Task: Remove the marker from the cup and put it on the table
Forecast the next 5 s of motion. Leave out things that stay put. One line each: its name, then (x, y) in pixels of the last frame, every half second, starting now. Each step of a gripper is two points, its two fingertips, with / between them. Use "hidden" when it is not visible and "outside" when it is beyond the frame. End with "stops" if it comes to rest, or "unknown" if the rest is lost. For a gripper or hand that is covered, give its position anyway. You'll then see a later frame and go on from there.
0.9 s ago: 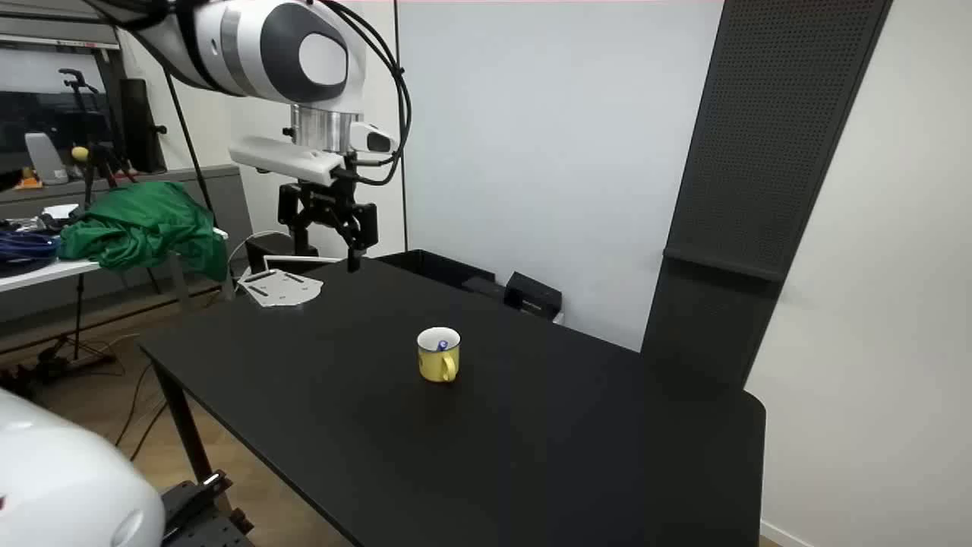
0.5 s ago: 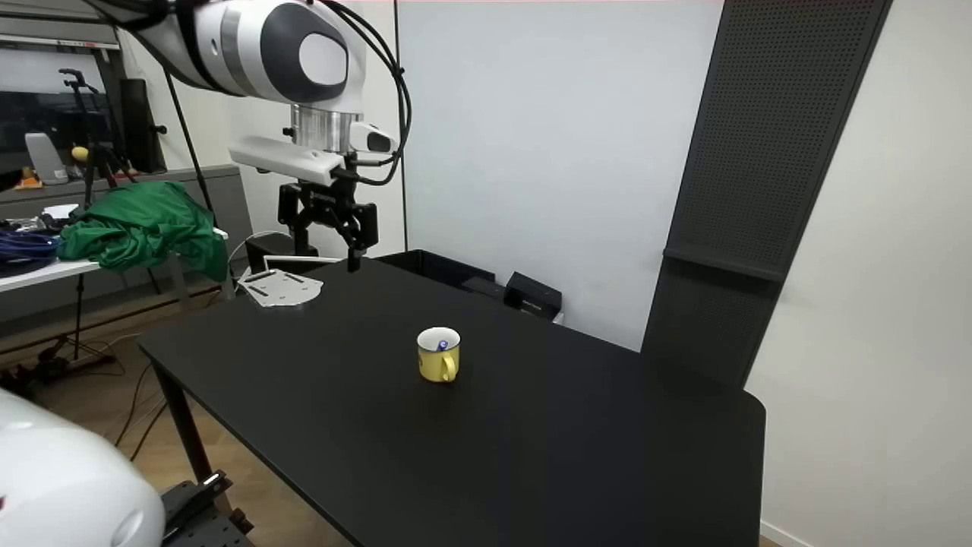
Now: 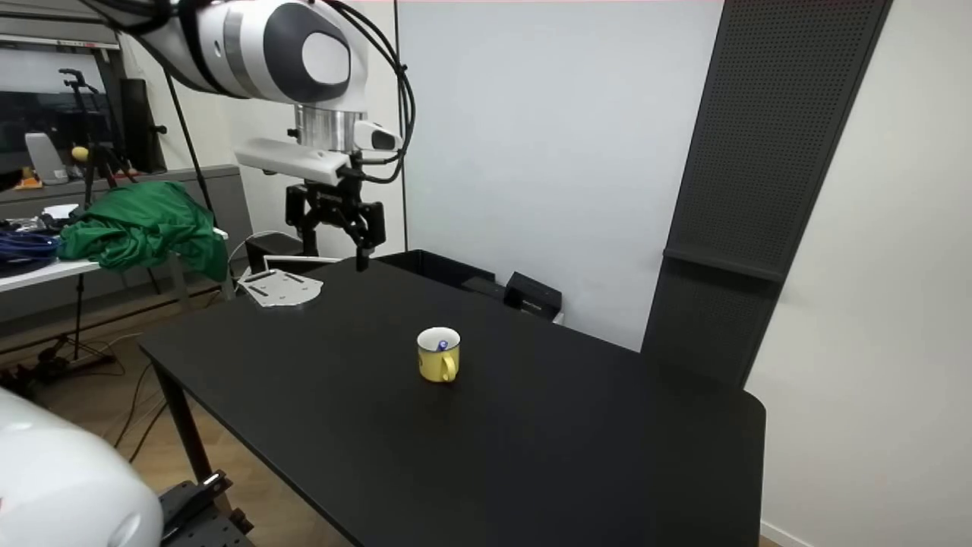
blue marker: (440, 359) (440, 359) (440, 359) (440, 359) (440, 359) (440, 359) (440, 359) (441, 357) (441, 354) (442, 350) (458, 338)
black two-finger gripper: (308, 255)/(360, 270) (404, 267)/(457, 270) (419, 278)/(472, 278) (426, 307)/(477, 308) (426, 323)/(475, 326) (420, 329)/(469, 330) (421, 341)/(464, 340) (426, 347)/(456, 347) (431, 344)/(451, 343) (437, 341)/(447, 339) (451, 330)/(460, 328)

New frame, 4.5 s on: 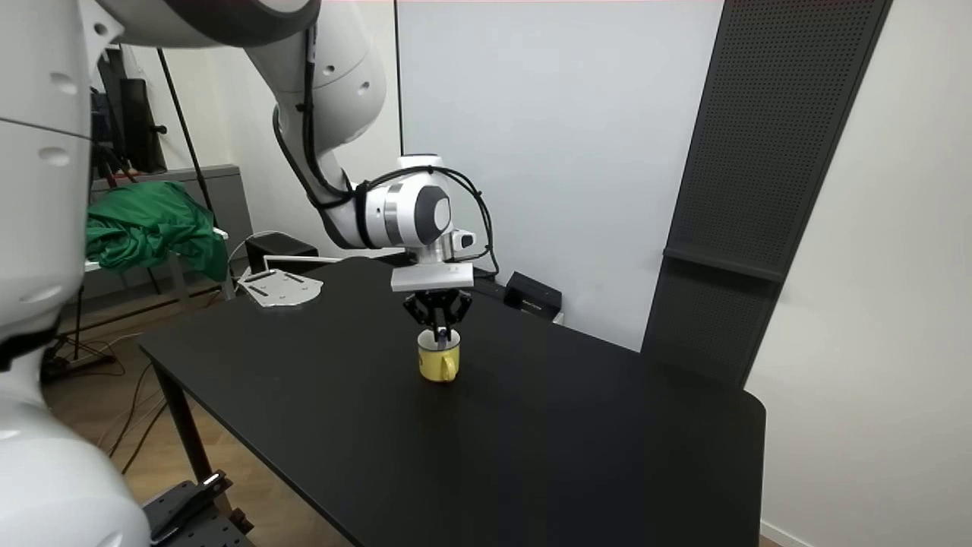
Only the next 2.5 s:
blue marker: (442, 349) (459, 337) (477, 325) (489, 320) (483, 346) (478, 357)
black two-finger gripper: (437, 340)/(447, 339) (451, 330)/(461, 327) (466, 319)/(476, 315) (477, 316)/(487, 312) (474, 342)/(485, 340) (471, 354)/(481, 354)

